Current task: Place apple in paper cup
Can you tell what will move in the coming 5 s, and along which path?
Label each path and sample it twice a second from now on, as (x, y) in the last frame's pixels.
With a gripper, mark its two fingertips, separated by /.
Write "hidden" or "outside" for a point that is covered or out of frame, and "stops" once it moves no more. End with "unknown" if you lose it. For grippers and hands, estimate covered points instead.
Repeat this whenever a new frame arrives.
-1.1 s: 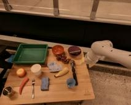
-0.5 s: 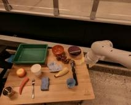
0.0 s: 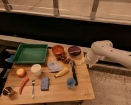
robot's right gripper: (81, 64)/(91, 66) (78, 63)/(88, 64) (65, 60)/(75, 60) (57, 59)/(68, 58) (53, 59)/(64, 57) (39, 58)/(49, 54) (30, 57)/(40, 53) (27, 59)/(37, 55) (16, 65)/(28, 60) (15, 67)/(27, 62) (15, 67)/(27, 62)

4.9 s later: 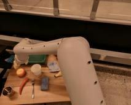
red-yellow apple: (21, 73) (21, 73) (21, 73) (19, 74) (18, 74) (20, 72) (25, 65) (32, 61) (35, 63) (35, 67) (36, 67)
robot's right gripper: (15, 67)/(27, 62) (16, 71)/(27, 67) (16, 73)/(26, 68) (14, 73)/(25, 69) (15, 73)/(21, 71) (19, 71)/(20, 71) (25, 63)/(26, 63) (34, 57)/(35, 57) (35, 61)/(36, 61) (32, 66)/(41, 64) (31, 66)/(43, 64)

